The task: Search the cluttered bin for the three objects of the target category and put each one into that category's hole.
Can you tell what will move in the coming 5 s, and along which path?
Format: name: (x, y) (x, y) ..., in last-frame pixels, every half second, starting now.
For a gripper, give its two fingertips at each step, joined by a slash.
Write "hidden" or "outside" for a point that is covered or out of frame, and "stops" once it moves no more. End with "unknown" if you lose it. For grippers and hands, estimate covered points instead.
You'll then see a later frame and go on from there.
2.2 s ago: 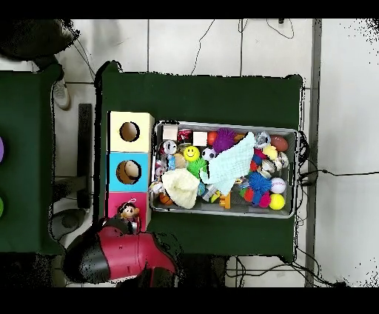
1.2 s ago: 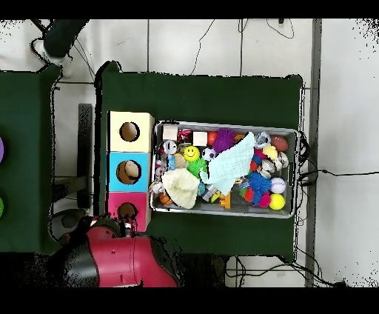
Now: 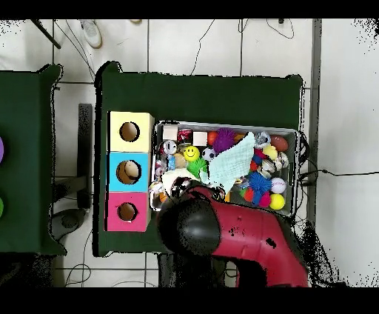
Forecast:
gripper: (191, 182)/(205, 186) (218, 162)/(233, 166) (220, 140)/(234, 141) (217, 124)/(231, 124) (213, 121)/(227, 121) (224, 128)/(237, 128) (242, 137)/(255, 137) (254, 143)/(266, 143) (256, 145)/(268, 145) (253, 143)/(265, 141) (254, 144)/(265, 143)

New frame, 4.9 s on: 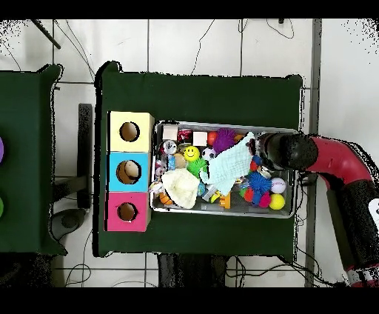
yellow plush toy: hidden (270, 152) (270, 152) (270, 152) (268, 148) (267, 146) (266, 145) (265, 143) (264, 141) (261, 139) (260, 138)
crushed silver-blue can: (262, 140) (262, 140) (262, 140) (262, 140) (261, 139) (261, 139) (259, 139) (257, 139) (254, 139) (248, 138) (244, 138)
gripper: (253, 143)/(264, 142) (264, 147)/(275, 146) (272, 150)/(283, 149) (266, 154)/(276, 153) (262, 154)/(273, 153) (263, 153)/(273, 151) (263, 150)/(273, 149) (261, 150)/(272, 149) (266, 148)/(267, 147) (258, 142)/(268, 141) (258, 139)/(269, 138)

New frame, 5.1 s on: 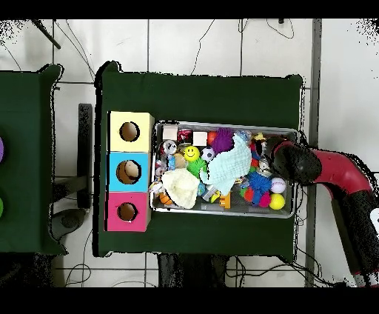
gripper: (258, 138)/(268, 136) (262, 130)/(262, 130) (261, 127)/(261, 127) (251, 128)/(262, 125) (251, 126)/(262, 124) (257, 127)/(269, 124) (262, 130)/(273, 127) (265, 137)/(276, 135) (258, 143)/(268, 140) (248, 145)/(259, 143) (250, 144)/(260, 142)

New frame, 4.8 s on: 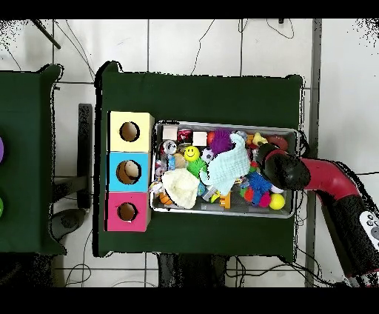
gripper: (249, 144)/(260, 142) (250, 143)/(260, 142) (249, 141)/(259, 139) (249, 140)/(259, 138) (250, 140)/(260, 137) (255, 135)/(265, 133) (254, 133)/(264, 130) (252, 134)/(263, 131) stops

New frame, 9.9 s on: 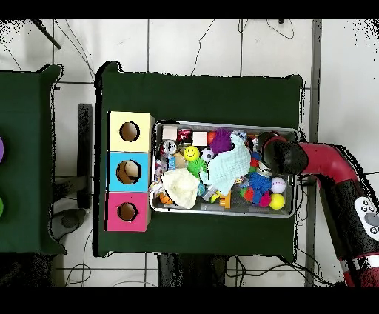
crushed silver-blue can: (239, 137) (239, 137) (239, 137) (239, 137) (245, 138) (248, 138) stops
gripper: (251, 135)/(261, 133) (251, 135)/(261, 133) (251, 136)/(261, 133) (251, 136)/(262, 133) (260, 134)/(260, 134) (262, 134)/(262, 134) (267, 139)/(267, 139) (275, 142)/(275, 142) (271, 144)/(272, 144) (263, 148)/(274, 145) (265, 152)/(276, 148)

